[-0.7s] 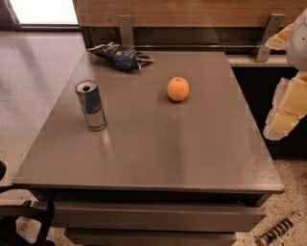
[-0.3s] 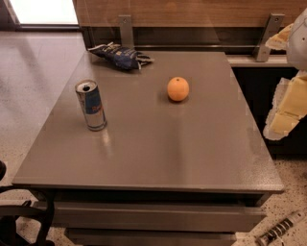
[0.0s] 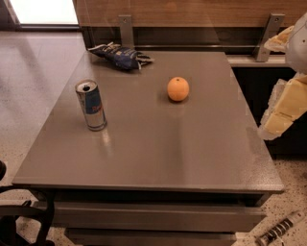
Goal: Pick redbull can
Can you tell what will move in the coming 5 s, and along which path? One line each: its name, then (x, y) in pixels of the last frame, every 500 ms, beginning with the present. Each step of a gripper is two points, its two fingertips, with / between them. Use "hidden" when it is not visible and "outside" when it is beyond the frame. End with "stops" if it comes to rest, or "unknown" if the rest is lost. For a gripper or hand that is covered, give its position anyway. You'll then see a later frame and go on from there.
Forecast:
robot gripper: (265, 135)/(265, 45) (232, 130)/(246, 45) (197, 127)/(219, 48) (162, 126)/(189, 53) (139, 124)/(167, 53) (122, 123)/(150, 56) (110, 125)/(137, 66) (98, 129)/(125, 74) (87, 134)/(113, 79) (81, 125)/(100, 87) (81, 115)/(90, 95)

